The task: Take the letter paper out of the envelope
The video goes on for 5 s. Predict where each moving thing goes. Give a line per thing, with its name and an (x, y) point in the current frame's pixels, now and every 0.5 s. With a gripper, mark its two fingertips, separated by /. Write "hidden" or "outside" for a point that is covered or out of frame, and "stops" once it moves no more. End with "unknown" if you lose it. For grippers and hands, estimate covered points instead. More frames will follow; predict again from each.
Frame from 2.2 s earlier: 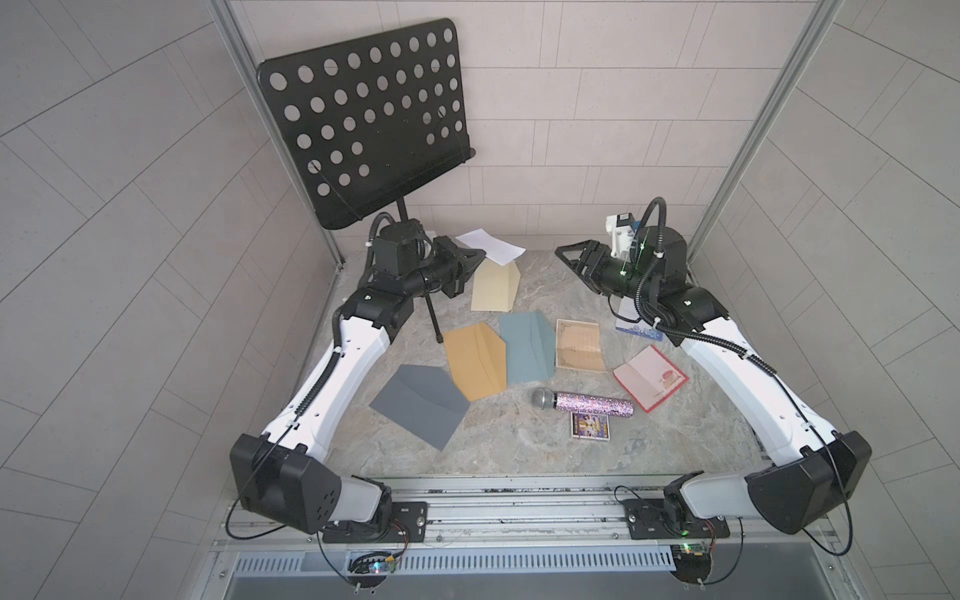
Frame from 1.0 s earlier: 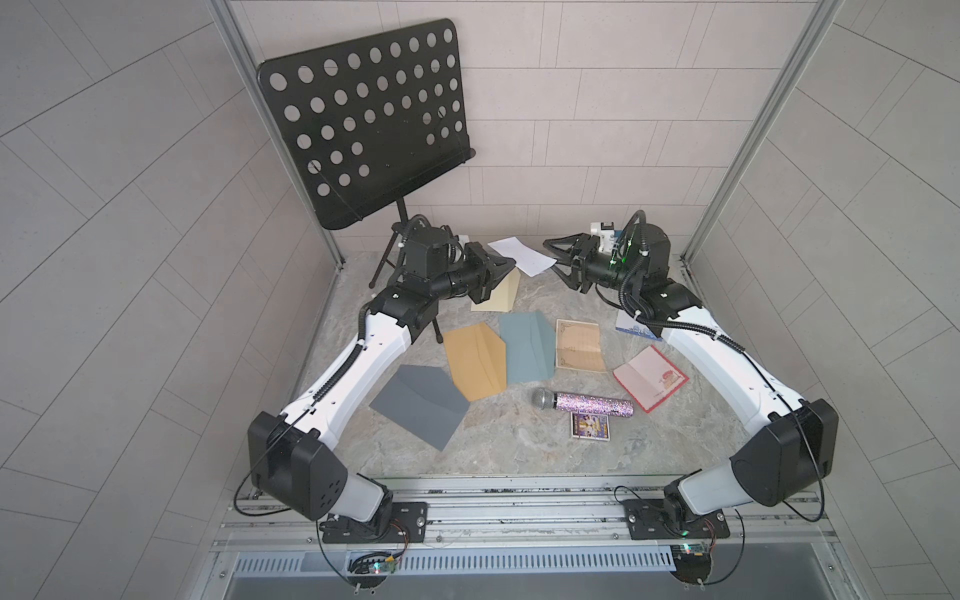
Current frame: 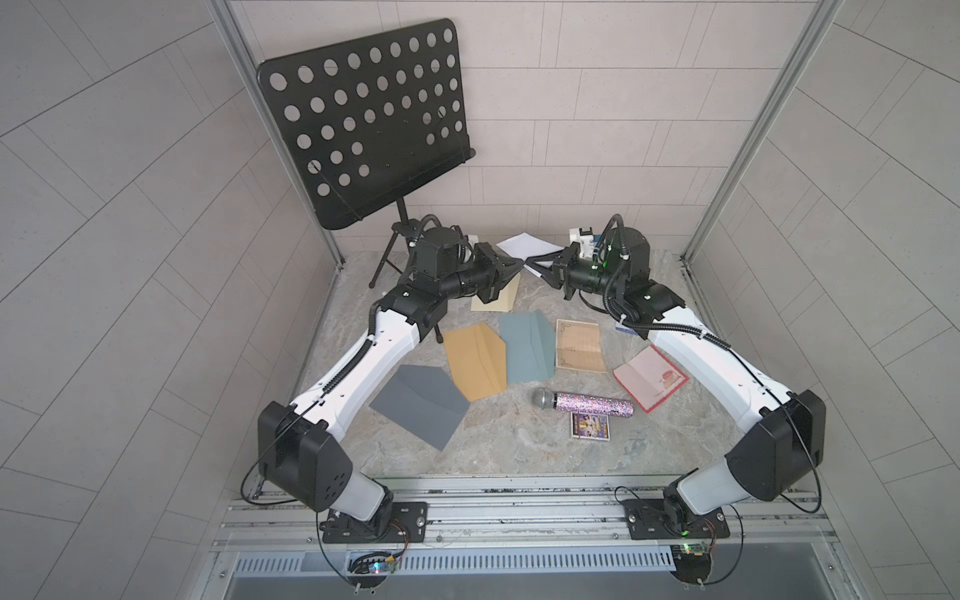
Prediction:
blue-bordered white letter paper: (530, 253) (545, 255) (550, 274) (548, 293) (543, 295) (539, 297) (523, 307) (517, 273) (520, 269) (525, 265) (530, 267)
left gripper: (523, 261)/(523, 264) (509, 246)/(503, 276) (502, 250)/(498, 289) (506, 264)/(504, 302) (512, 280)/(508, 305) (519, 289)/(516, 306) (518, 297)/(518, 300) (506, 256)/(506, 259) (509, 250)/(509, 253) (512, 249)/(512, 252) (517, 253)/(517, 256)
right gripper: (525, 259)/(526, 264) (537, 263)/(537, 266) (548, 285)/(548, 288) (552, 308)/(552, 311) (546, 312)/(546, 315) (546, 310)/(546, 313) (546, 307)/(546, 310) (592, 264)/(590, 272) (561, 263)/(564, 275) (541, 258)/(542, 264) (537, 261)/(537, 264)

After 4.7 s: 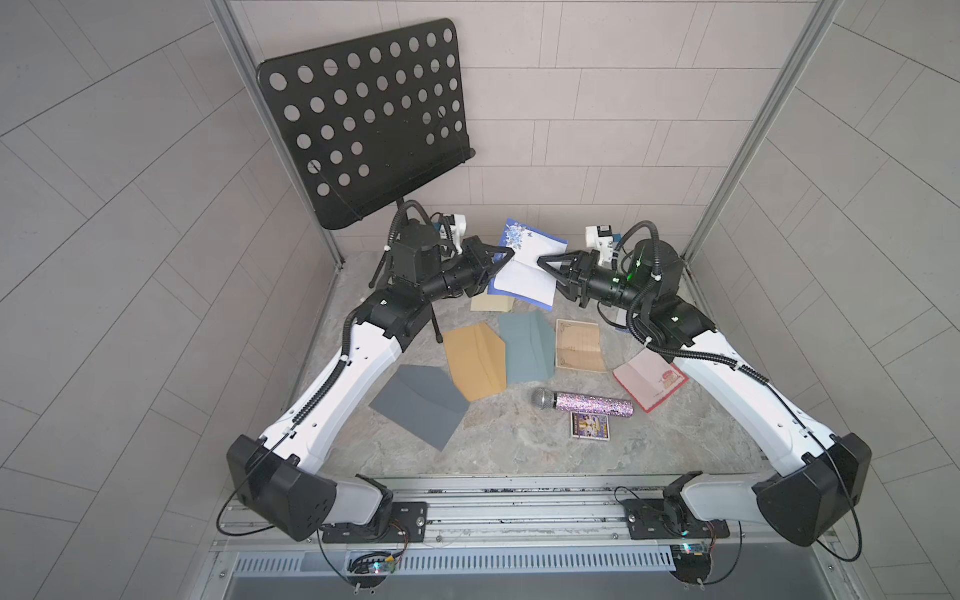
blue-bordered white letter paper: (528, 264) (531, 269) (533, 274) (546, 282) (565, 289) (572, 286) (570, 284) (570, 291) stops
left gripper: (514, 250)/(514, 253) (519, 255)/(519, 258) (523, 261)/(523, 264) (526, 263)/(523, 269) (522, 274)/(517, 284) (491, 314)/(497, 326) (467, 323)/(473, 334) (463, 318)/(469, 329) (472, 316)/(479, 326) (472, 312)/(481, 320) (463, 307)/(473, 315)
right gripper: (537, 258)/(537, 261) (538, 264)/(538, 267) (538, 269)/(538, 272) (549, 277)/(549, 280) (565, 284)/(565, 287) (572, 279)/(572, 282) (572, 275)/(572, 278) (578, 283)/(577, 287) (583, 271)/(581, 280) (603, 233)/(598, 247) (618, 221)/(611, 238)

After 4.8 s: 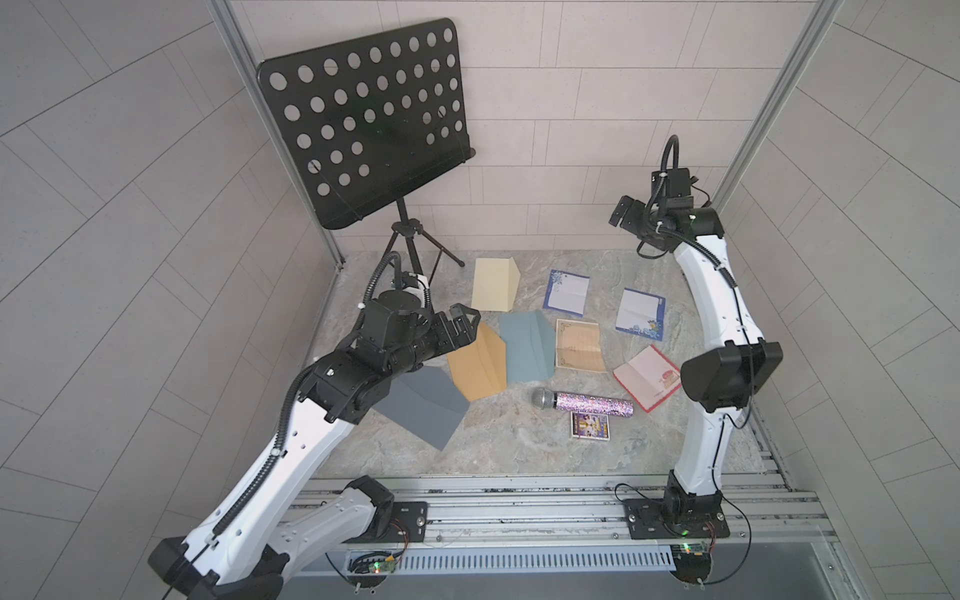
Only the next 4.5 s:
left gripper: (470, 307)/(480, 315) (450, 306)/(460, 315) (424, 329)/(441, 340) (353, 372)/(384, 371) (350, 364)/(385, 361) (356, 352)/(393, 349) (361, 355)/(398, 351) (357, 348)/(394, 343) stops
right gripper: (618, 206)/(610, 222) (619, 252)/(613, 271) (639, 313)/(633, 335) (630, 354)/(653, 357) (622, 348)/(654, 349) (621, 345)/(655, 347) (621, 344)/(657, 347) (629, 339)/(665, 343) stops

